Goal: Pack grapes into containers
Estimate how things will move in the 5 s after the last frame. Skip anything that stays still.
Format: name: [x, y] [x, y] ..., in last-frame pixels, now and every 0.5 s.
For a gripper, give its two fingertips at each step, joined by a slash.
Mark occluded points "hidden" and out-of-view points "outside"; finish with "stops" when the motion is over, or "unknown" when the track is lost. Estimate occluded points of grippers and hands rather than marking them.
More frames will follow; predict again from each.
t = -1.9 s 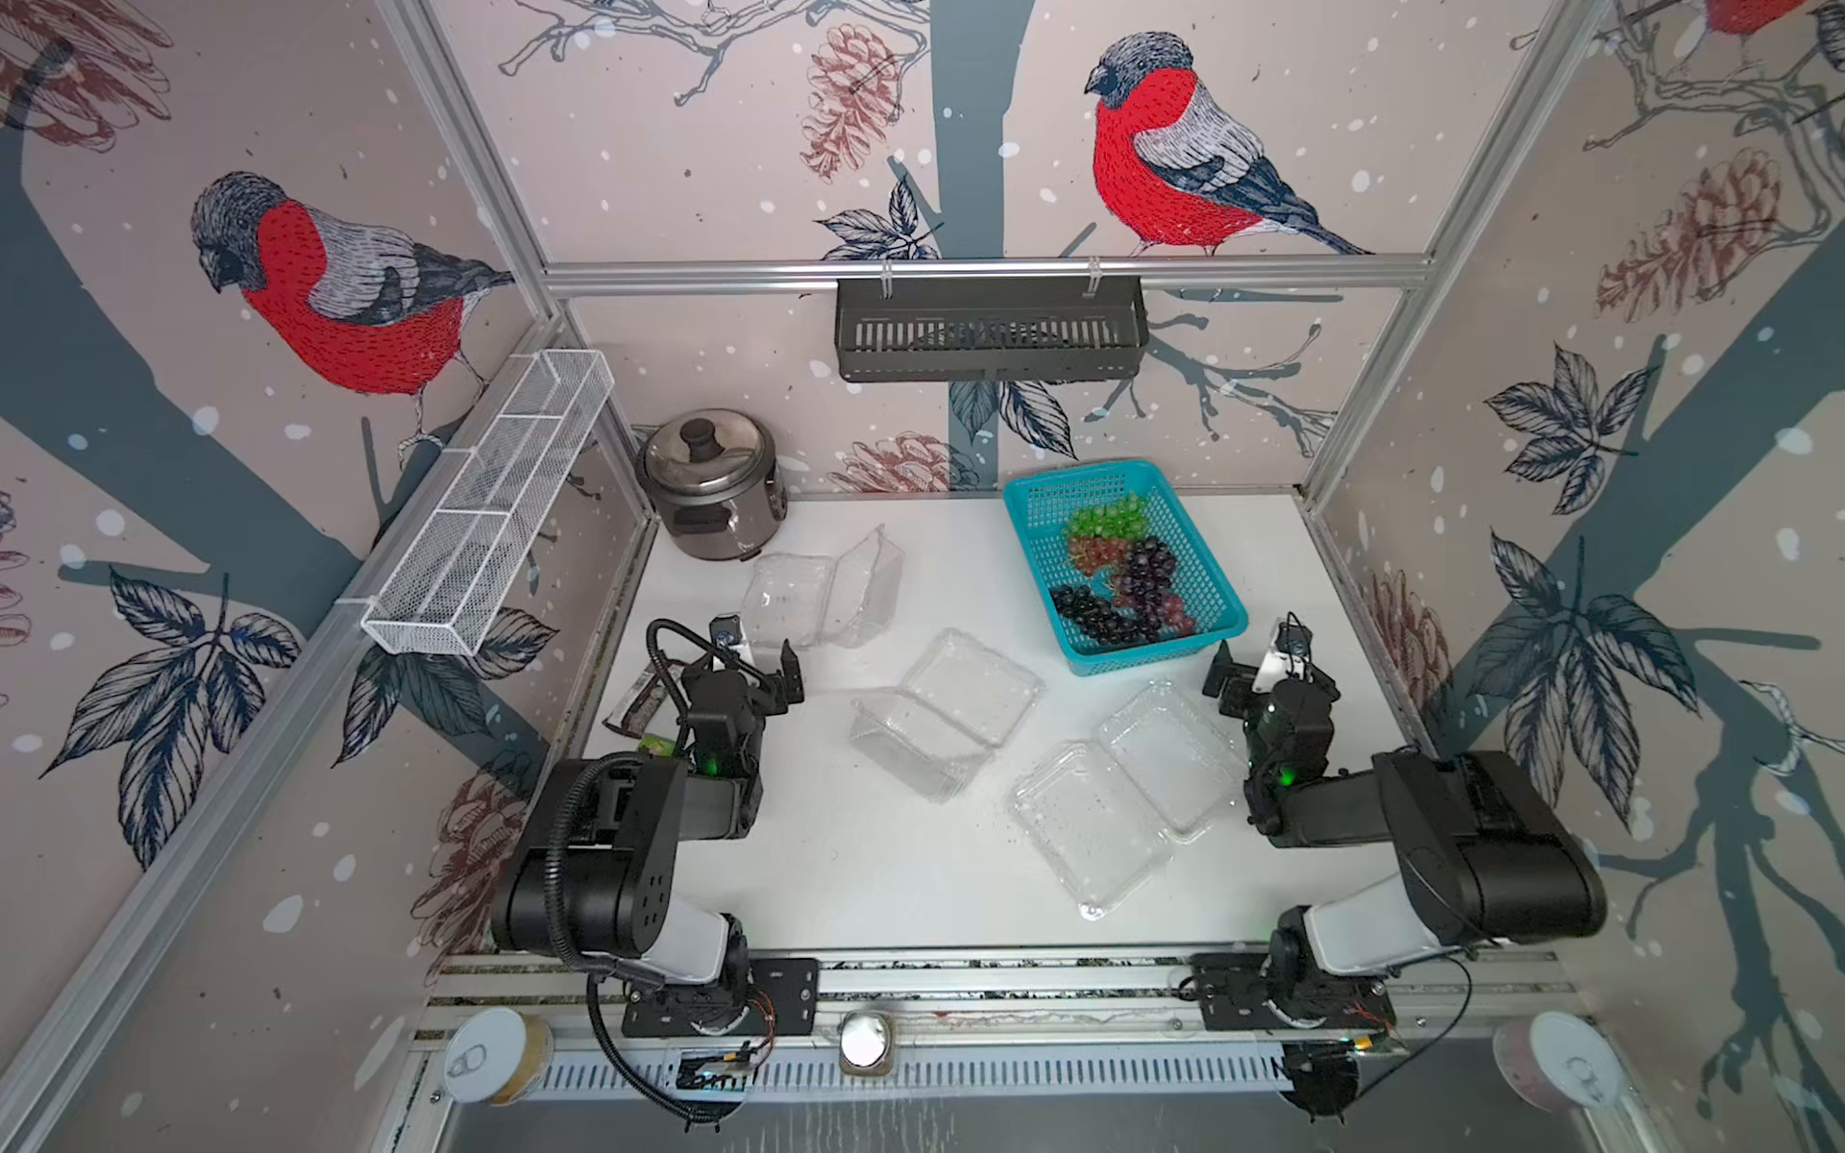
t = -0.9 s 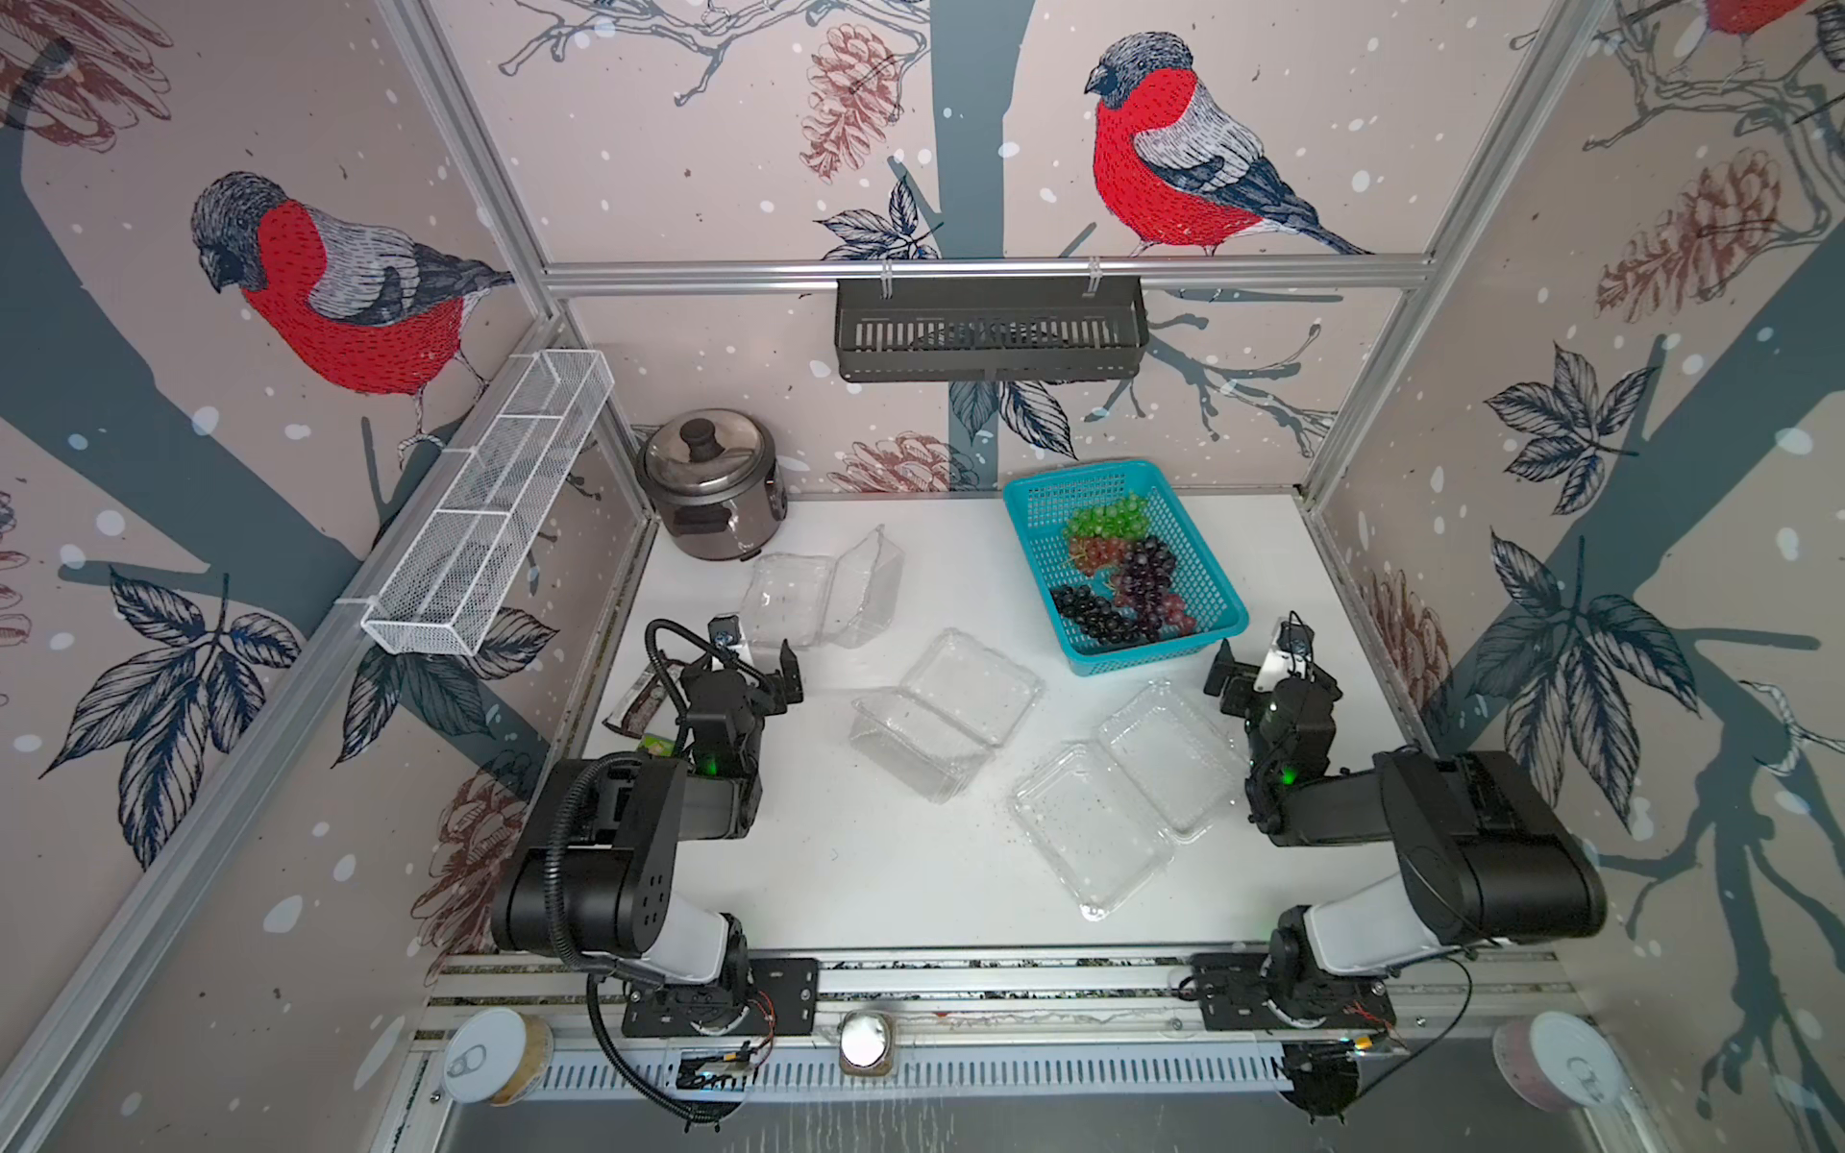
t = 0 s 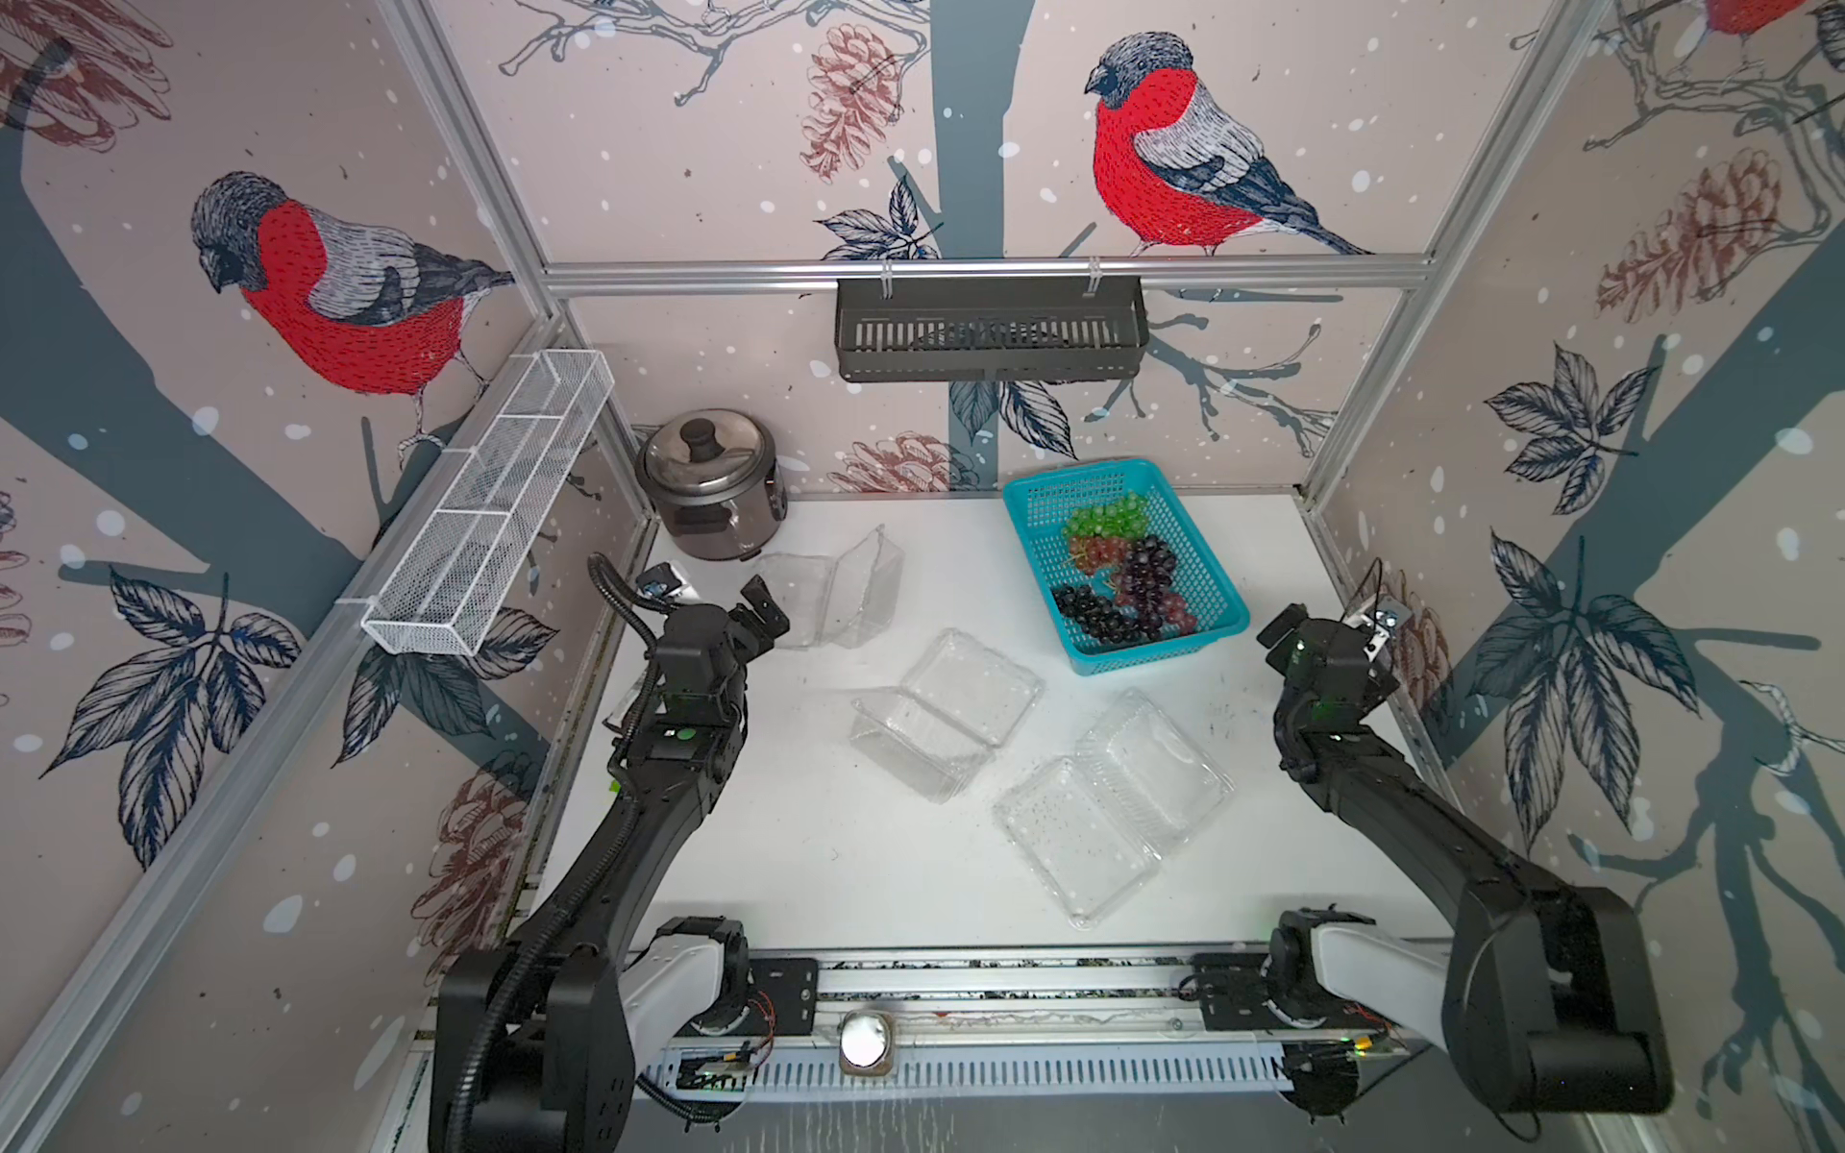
teal plastic basket: [1121, 562] [1121, 562] [1121, 562] [1121, 562] [1121, 562] [1121, 562] [1128, 570] [1083, 556] [1079, 556] [1081, 556] [1182, 565]
small red grape bunch: [1098, 551] [1098, 551] [1098, 551] [1098, 551] [1098, 551] [1098, 551] [1100, 563] [1062, 548] [1056, 547] [1061, 545] [1153, 553]
green grape bunch: [1107, 519] [1107, 519] [1107, 519] [1107, 519] [1107, 519] [1107, 519] [1103, 529] [1074, 516] [1067, 516] [1070, 516] [1168, 525]
black grape bunch: [1096, 614] [1096, 614] [1096, 614] [1096, 614] [1096, 614] [1096, 614] [1120, 624] [1067, 609] [1058, 611] [1061, 611] [1150, 620]
purple grape bunch: [1150, 585] [1150, 585] [1150, 585] [1150, 585] [1150, 585] [1150, 585] [1160, 583] [1120, 571] [1113, 574] [1116, 574] [1205, 588]
robot's left gripper: [693, 618]/[757, 581] [799, 623]/[855, 590] [879, 586]/[933, 559] [911, 600]/[963, 575] [922, 595]/[975, 570] [928, 602]/[981, 579] [939, 607]/[990, 584] [947, 608]/[996, 584] [932, 608]/[976, 579] [905, 615]/[946, 582] [927, 625]/[967, 592]
robot's right gripper: [1301, 609]/[1368, 658] [1187, 584]/[1255, 612] [1150, 598]/[1211, 627] [1158, 601]/[1208, 630] [1173, 625]/[1225, 658] [1168, 629]/[1201, 656] [1248, 620]/[1287, 654] [1109, 592]/[1183, 594] [1038, 583]/[1104, 573] [984, 588]/[1010, 580] [1089, 579]/[1099, 577]

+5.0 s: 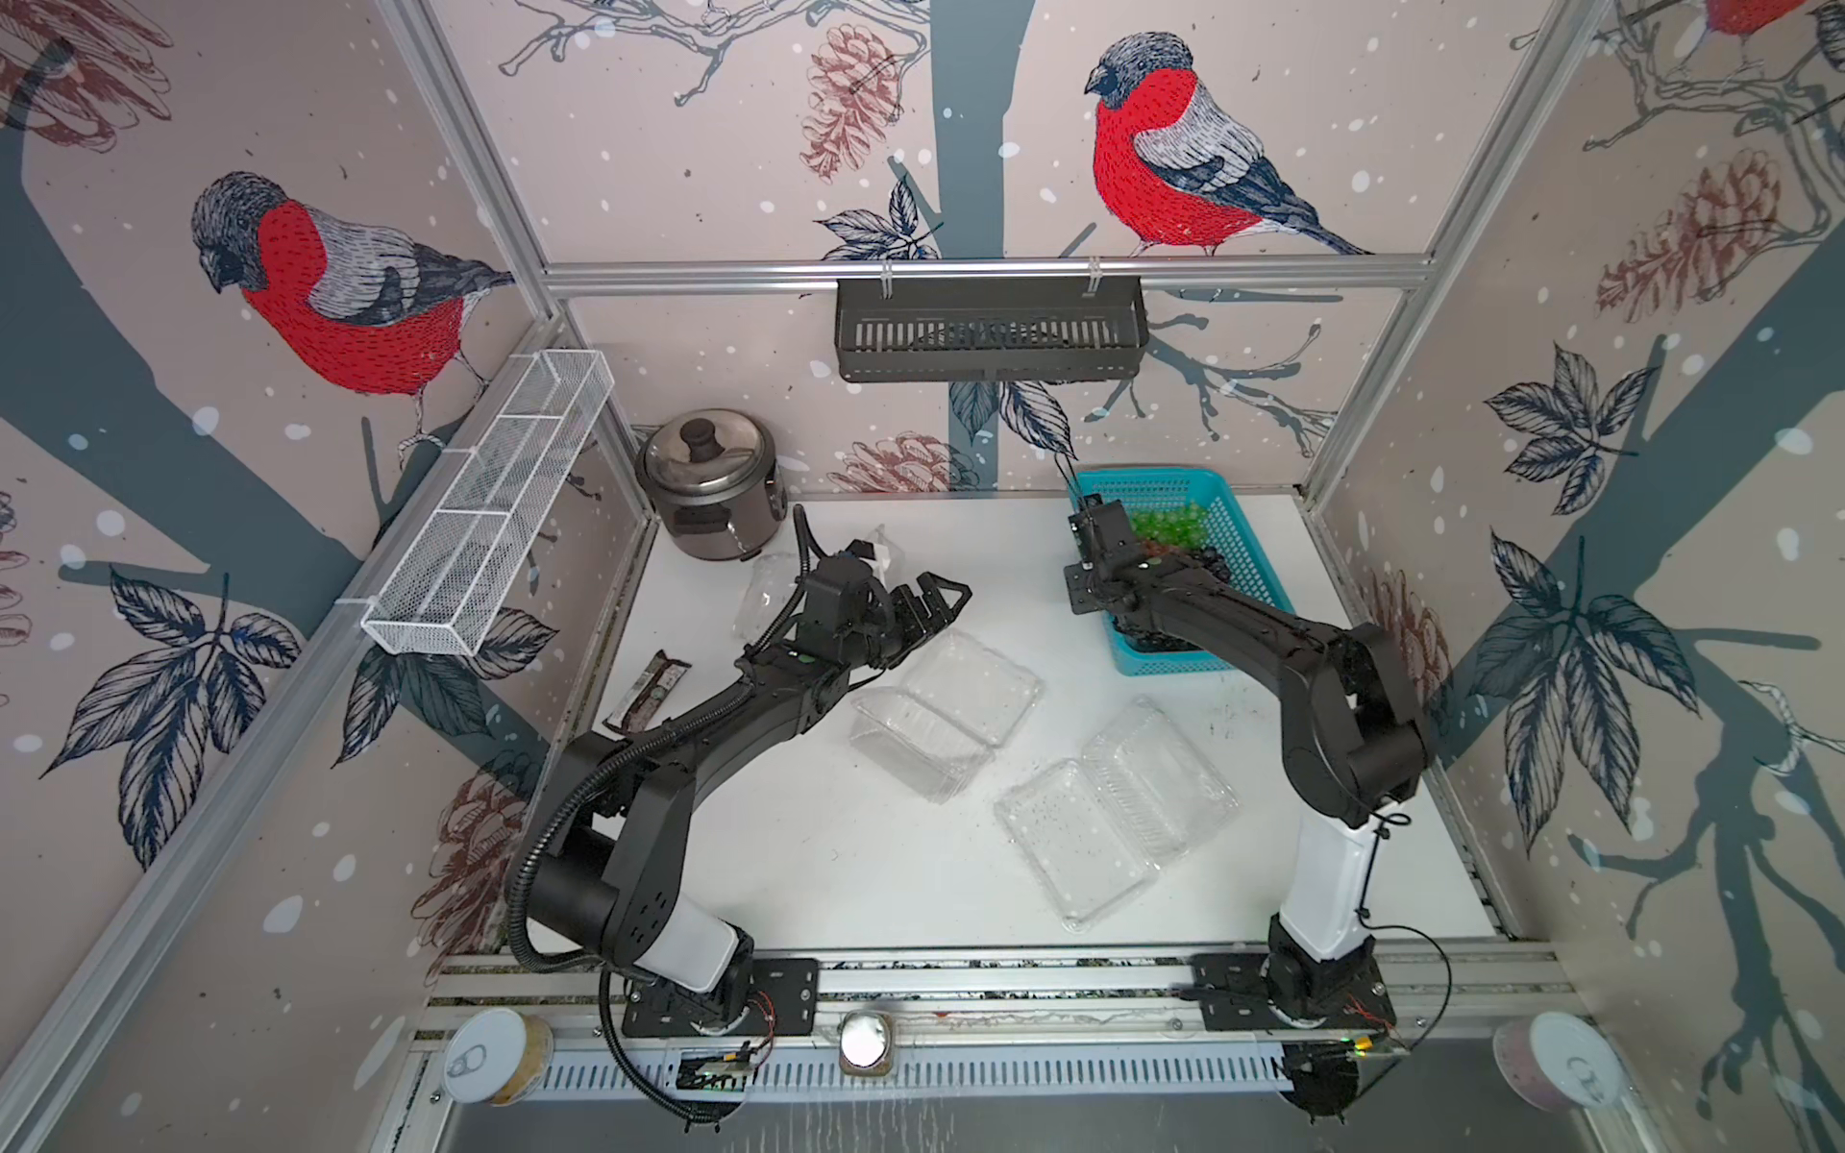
teal plastic basket: [1182, 565] [1245, 559] stops
shallow clear clamshell container: [1116, 807] [1116, 807] [1116, 807] [1116, 807] [1116, 807] [1116, 807] [1113, 791] [1100, 711] [1088, 631] [1067, 594] [1068, 581]
deep clear clamshell container: [946, 715] [946, 715] [946, 715] [946, 715] [946, 715] [946, 715] [942, 709] [923, 678] [904, 648] [898, 644] [889, 638]
small red grape bunch: [1153, 553] [1214, 548] stops
green grape bunch: [1168, 525] [1231, 522] stops
black grape bunch: [1150, 620] [1211, 611] stops
purple grape bunch: [1205, 588] [1268, 582] stops
robot's left gripper: [927, 625]/[967, 592] [957, 613]/[999, 581] [961, 590]/[1008, 560] [903, 592]/[967, 573] [906, 652]/[966, 629] [942, 656]/[993, 632] [945, 662]/[994, 640] [948, 659]/[998, 636] [933, 638]/[982, 613] [923, 634]/[971, 608] [913, 637]/[961, 610]
robot's right gripper: [1089, 579]/[1099, 577] [1159, 574]/[1169, 571] [1146, 562]/[1209, 547] [1065, 562]/[1133, 559] [1070, 633]/[1143, 621] [1115, 684]/[1172, 677] [1156, 718]/[1201, 715] [1144, 681]/[1158, 681] [1166, 596]/[1174, 596] [1133, 564]/[1143, 569] [1118, 537]/[1135, 553]

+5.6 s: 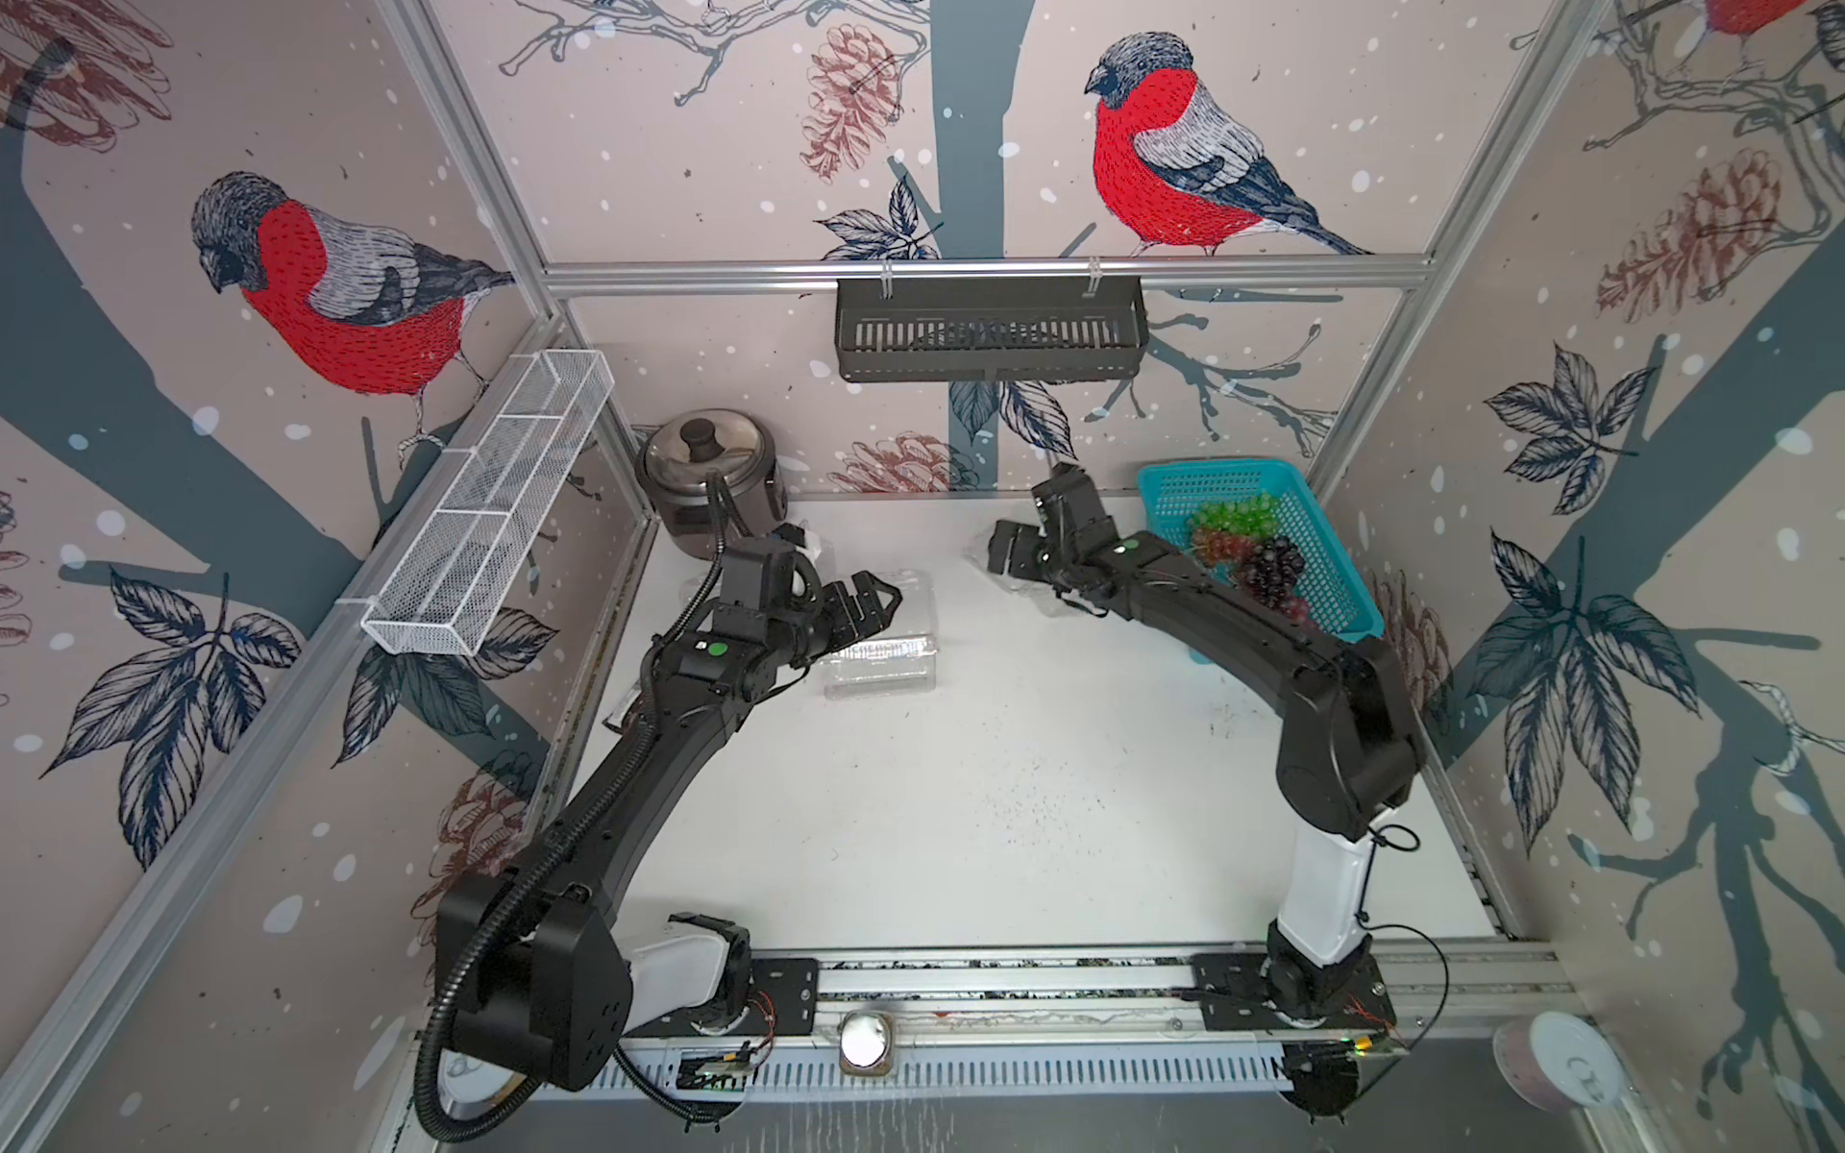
deep clear clamshell container: [879, 631] [881, 636] [915, 657] [937, 658] [952, 654] [969, 684] [971, 688] [962, 638] [951, 621] stops
robot's left gripper: [844, 622]/[899, 594] [806, 662]/[852, 623] [823, 686]/[866, 648] [860, 695]/[904, 660] [871, 700]/[914, 665] [874, 705]/[915, 673] [881, 700]/[919, 667] [885, 672]/[920, 636] [894, 677]/[916, 655] [908, 671]/[914, 666] [906, 666]/[913, 661]
robot's right gripper: [995, 542]/[1059, 555] [914, 625]/[952, 622] [950, 680]/[974, 677] [989, 666]/[1018, 663] [995, 664]/[1029, 659] [1011, 707]/[1030, 704] [1018, 685]/[1023, 684] [1009, 637]/[1014, 635] [1000, 623]/[1009, 621] [997, 623]/[1014, 619] [996, 601]/[1037, 594]

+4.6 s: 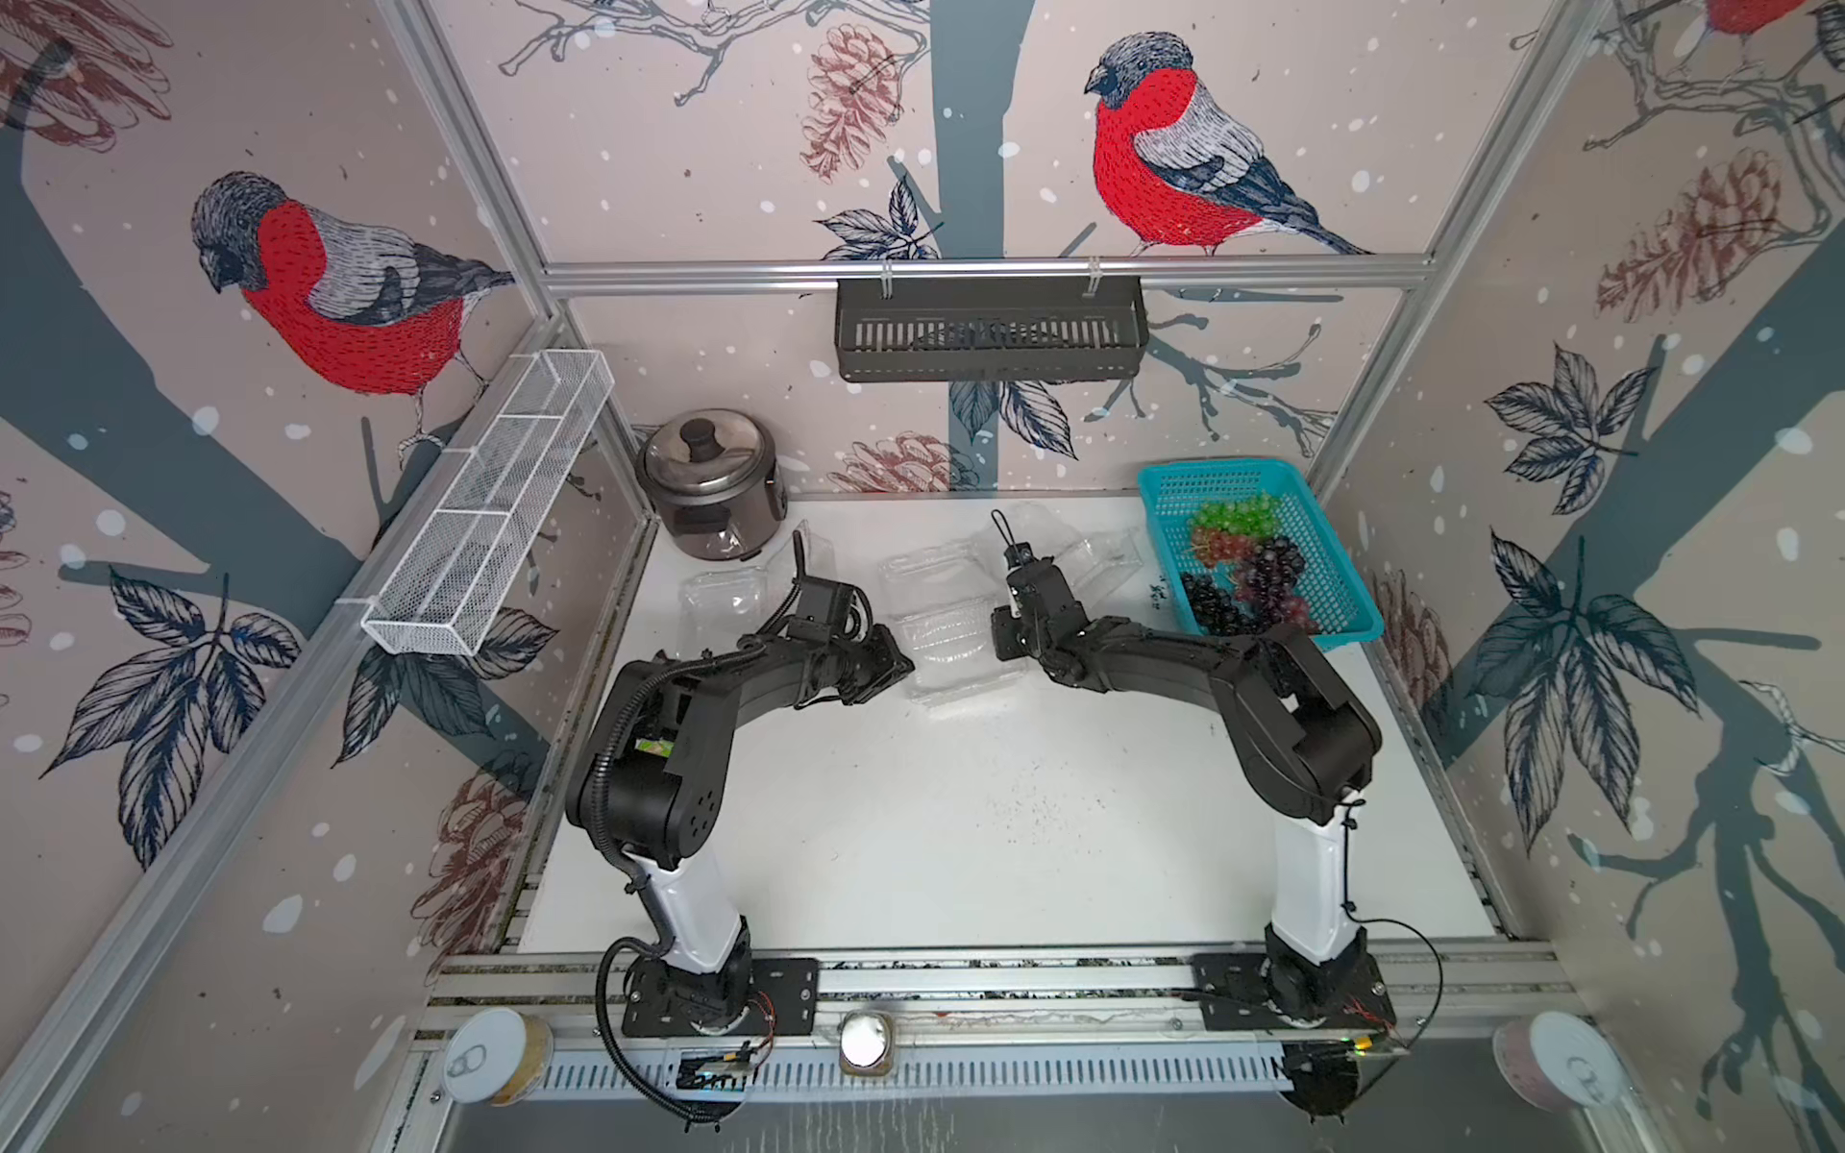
robot's left gripper: [908, 671]/[913, 667] [908, 663]/[915, 658] [900, 667]/[924, 650] [883, 637]/[933, 609] [980, 561]/[1045, 566] [1049, 516]/[1117, 546] [1060, 497]/[1128, 528] [1059, 507]/[1125, 538] stops
robot's right gripper: [995, 620]/[1017, 616] [995, 597]/[1045, 589] [1037, 578]/[1100, 577] [1134, 541]/[1194, 562] [1173, 524]/[1208, 553] [1166, 532]/[1188, 559] [1171, 537]/[1189, 561] [1180, 546]/[1186, 554] [1209, 528]/[1217, 537] [1170, 537]/[1185, 560] [1179, 533]/[1187, 554]

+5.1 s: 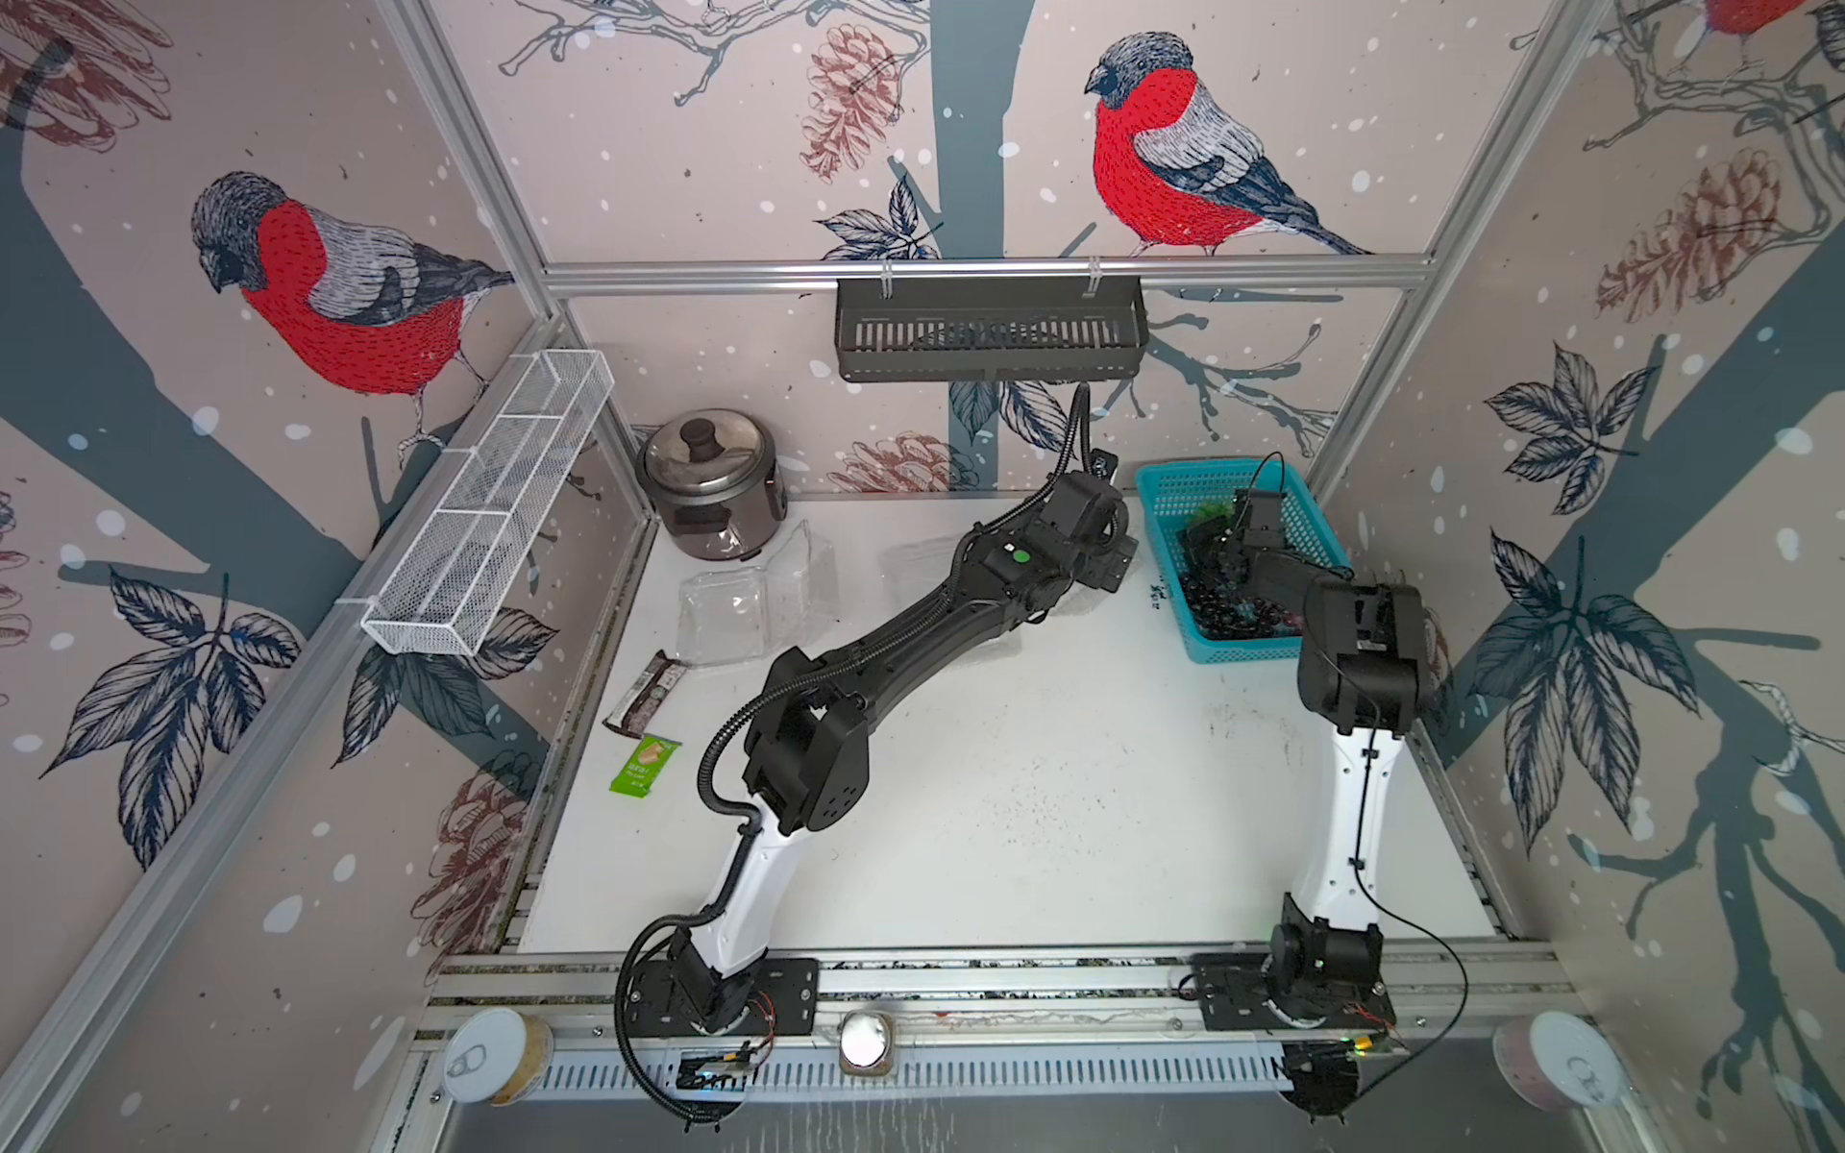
small red grape bunch: [1222, 545] [1227, 546] [1231, 546] [1231, 543] [1235, 525] [1235, 497] [1167, 483] [1050, 495] [977, 569] [976, 619] [992, 648]
robot's left gripper: [1051, 516]/[1118, 544] [1050, 517]/[1117, 546] [1048, 519]/[1115, 547] [1043, 518]/[1110, 545] [1040, 515]/[1106, 541] [1031, 509]/[1099, 520] [1002, 540]/[1062, 535] [924, 578]/[974, 557] [891, 611]/[936, 582] [891, 623]/[935, 592] [889, 640]/[934, 609]
robot's right gripper: [1179, 533]/[1185, 553] [1192, 542]/[1196, 555] [1205, 539]/[1209, 557] [1201, 537]/[1204, 548] [1211, 528]/[1212, 531] [1215, 498]/[1216, 500] [1173, 473]/[1175, 475] [1025, 514]/[1028, 515] [953, 594]/[956, 594] [969, 655]/[971, 655] [984, 687]/[986, 688]

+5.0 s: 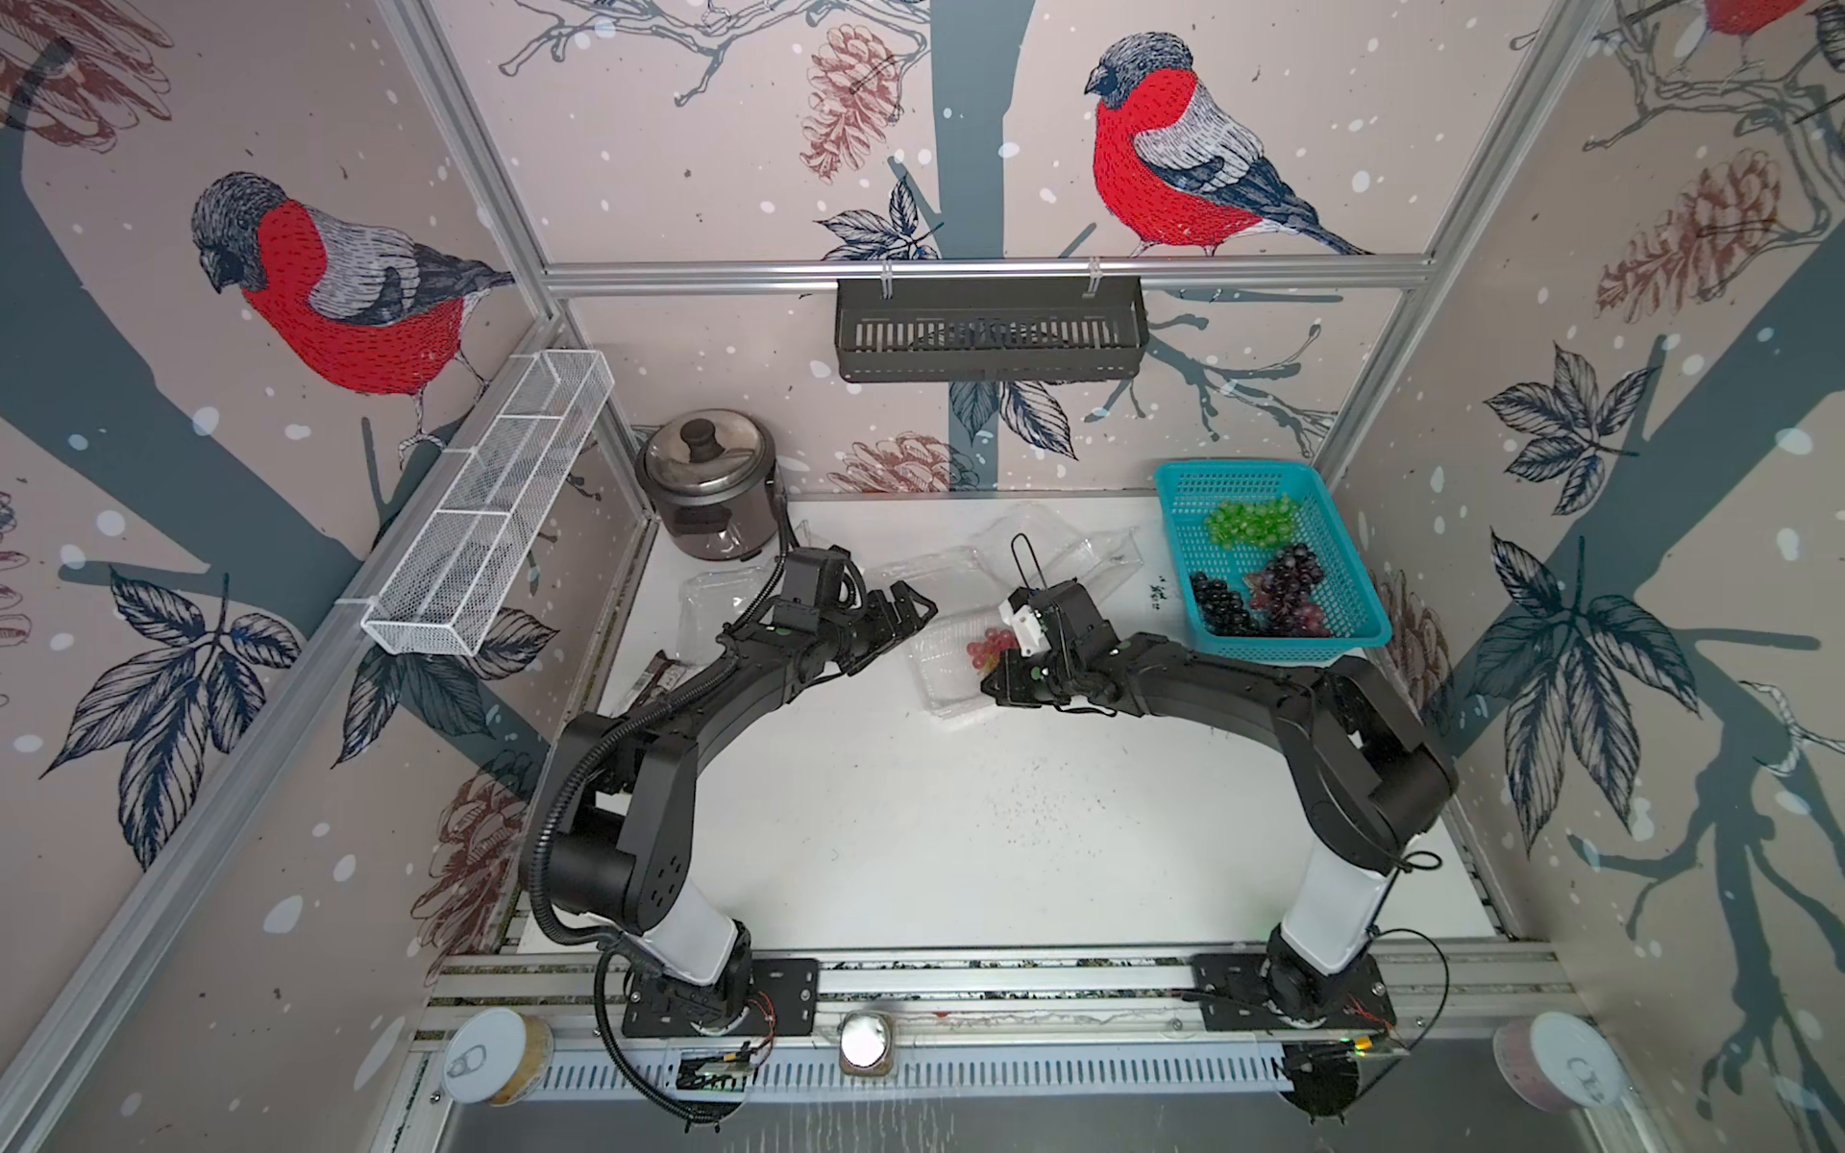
robot's left gripper: [889, 640]/[934, 609] [904, 633]/[951, 603] [909, 637]/[956, 607] [909, 636]/[956, 607] [922, 618]/[969, 590] [989, 559]/[1039, 543] [1078, 549]/[1130, 541] [1089, 546]/[1140, 537] [1086, 553]/[1137, 544] stops
robot's right gripper: [983, 686]/[985, 686] [986, 685]/[988, 685] [972, 689]/[993, 689] [980, 664]/[1007, 665] [1028, 603]/[1069, 611] [1191, 529]/[1245, 561] [1220, 485]/[1271, 522] [1194, 499]/[1237, 527] [1200, 521]/[1234, 543] [1209, 530]/[1222, 538] [1207, 540]/[1217, 546]

